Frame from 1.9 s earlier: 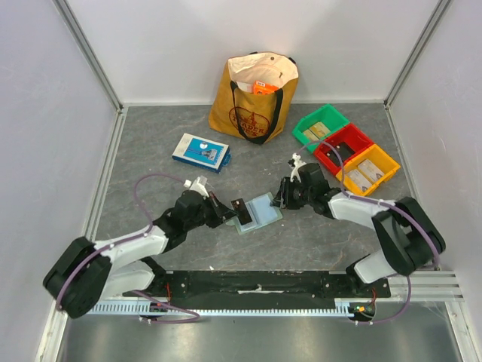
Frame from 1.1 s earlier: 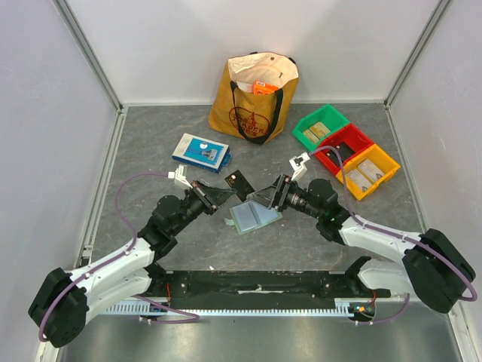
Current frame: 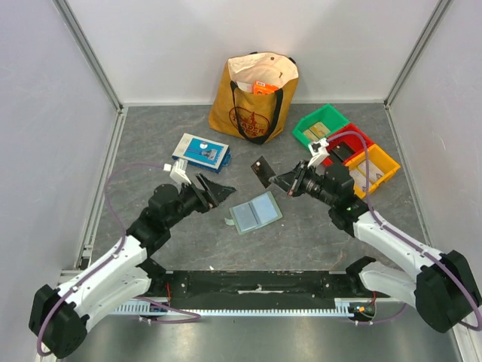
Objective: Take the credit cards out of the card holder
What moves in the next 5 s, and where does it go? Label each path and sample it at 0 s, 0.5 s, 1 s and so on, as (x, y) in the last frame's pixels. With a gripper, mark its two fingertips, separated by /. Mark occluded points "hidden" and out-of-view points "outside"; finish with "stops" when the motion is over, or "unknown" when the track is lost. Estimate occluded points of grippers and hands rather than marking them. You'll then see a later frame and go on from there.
black credit card: (264, 172) (323, 149) (341, 149) (343, 151) stops
robot's left gripper: (223, 193)/(234, 188) (195, 191)/(213, 188) (188, 193)/(207, 192) (186, 193)/(205, 192) (186, 195)/(205, 193) (197, 207)/(214, 203) (214, 221)/(229, 217) (220, 228)/(229, 227) (222, 231)/(222, 231) (221, 231)/(221, 231) (217, 228)/(221, 227)
robot's right gripper: (270, 179)/(270, 179) (333, 155)/(333, 155) (344, 145)/(344, 145) (344, 148)/(345, 150) (351, 136)/(365, 145) (273, 175)/(293, 172) (240, 217)/(256, 206) (242, 227)/(255, 216) (246, 222)/(255, 216) (271, 203)/(283, 198) (258, 195)/(268, 191)

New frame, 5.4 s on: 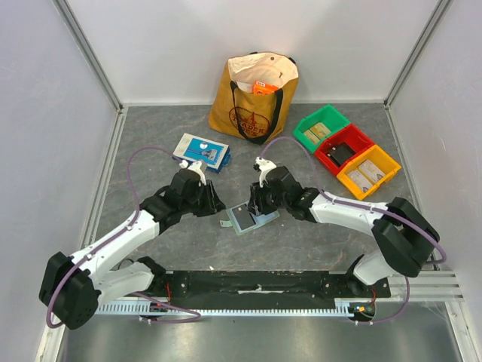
black credit card: (243, 217) (244, 216) (244, 216) (245, 216) (248, 216) (248, 216) (249, 216) (249, 215) (250, 214) (253, 212) (254, 211)
robot's left gripper: (219, 208)/(224, 207) (236, 218)/(237, 218) (236, 223)/(236, 223) (237, 222)/(237, 222) (237, 222)/(237, 222) (240, 219)/(241, 219) (242, 219)/(242, 219) (242, 219)/(242, 219) (242, 219)/(242, 219) (240, 220)/(240, 220) (248, 211)/(250, 211)
robot's right gripper: (247, 208)/(254, 206) (254, 214)/(257, 214) (252, 215)/(254, 215) (253, 216)/(253, 216) (257, 215)/(257, 215) (256, 215)/(256, 215) (256, 215)/(256, 215) (255, 211)/(255, 211) (257, 208)/(257, 208) stops

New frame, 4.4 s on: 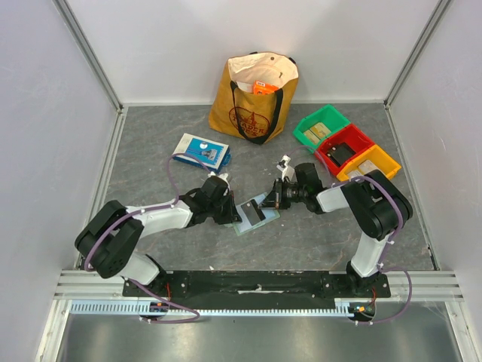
black credit card: (253, 212) (254, 211) (255, 211) (255, 211) (255, 210) (258, 209) (268, 201) (265, 195) (260, 200) (255, 199) (251, 196)
robot's left gripper: (241, 220)/(241, 220) (247, 211)/(249, 211) (247, 218)/(247, 218) (247, 218)/(247, 218) (247, 218)/(247, 218) (247, 218)/(247, 218) (244, 220)/(244, 220) (229, 198)/(248, 200) (239, 185)/(253, 195) (253, 196)/(254, 197) (246, 192)/(246, 192)
robot's right gripper: (259, 207)/(259, 207) (260, 207)/(260, 207) (261, 206)/(261, 206) (265, 210)/(269, 211) (264, 214)/(266, 214) (263, 216)/(263, 216) (275, 206)/(275, 206) (276, 196)/(276, 196) (270, 206)/(270, 206) (267, 207)/(267, 207) (264, 200)/(267, 192)

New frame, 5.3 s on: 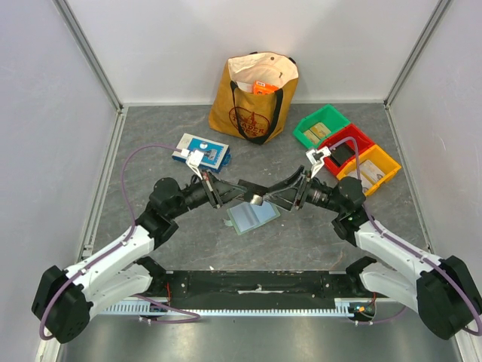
black credit card: (252, 192) (256, 183) (269, 164) (317, 154) (339, 150) (340, 152) stops
robot's left gripper: (246, 188)/(246, 188) (247, 183)/(247, 183) (206, 164)/(222, 164) (164, 177)/(187, 173) (157, 180)/(181, 175) (157, 180)/(182, 176) (158, 181)/(182, 177) (167, 184)/(191, 180) (196, 208)/(217, 204) (211, 225)/(228, 223) (218, 227)/(226, 226)
robot's right gripper: (263, 197)/(266, 190) (260, 190)/(260, 190) (277, 169)/(277, 169) (330, 153)/(330, 153) (343, 145)/(343, 145) (339, 151)/(339, 151) (337, 149)/(345, 156) (319, 147)/(336, 153) (253, 205)/(270, 196) (243, 227)/(256, 217) (240, 226)/(252, 215)

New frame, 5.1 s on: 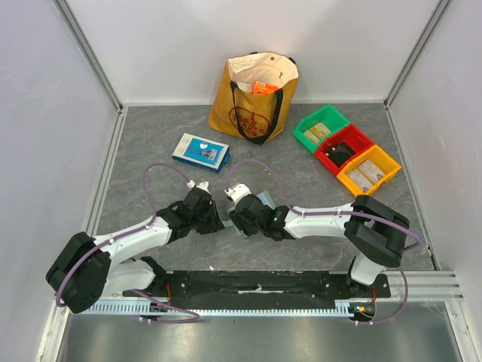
pale green card holder: (252, 213) (252, 213) (250, 213) (250, 213) (248, 212) (245, 210) stops
robot's left gripper: (220, 227)/(222, 226) (220, 228)/(220, 228) (219, 229)/(219, 229) (218, 231)/(218, 231) (218, 231)/(218, 231) (218, 230)/(218, 230) (216, 233)/(216, 233) stops
robot's right gripper: (241, 226)/(253, 216) (253, 216)/(262, 210) (241, 214)/(252, 205) (238, 228)/(248, 217) (237, 226)/(245, 218) (244, 218)/(248, 215) (265, 203)/(271, 201) (248, 209)/(263, 199) (233, 227)/(247, 212) (238, 222)/(248, 210) (232, 225)/(245, 211)

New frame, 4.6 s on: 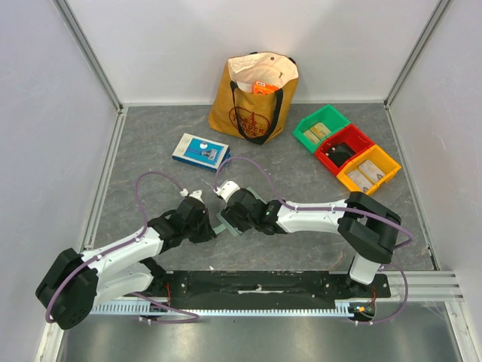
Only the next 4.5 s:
robot's left gripper: (215, 235)/(215, 235) (215, 235)/(215, 235) (215, 235)/(215, 235) (214, 236)/(214, 236) (213, 236)/(213, 236) (213, 237)/(213, 237) (210, 232)/(210, 232) (202, 210)/(215, 207) (218, 204)/(230, 201) (234, 205)/(241, 202)
robot's right gripper: (236, 222)/(247, 210) (233, 225)/(245, 211) (232, 224)/(244, 211) (235, 220)/(247, 207) (234, 219)/(247, 206) (241, 206)/(256, 195) (254, 199)/(269, 191) (249, 201)/(253, 198) (254, 205)/(254, 205) (254, 207)/(254, 207)

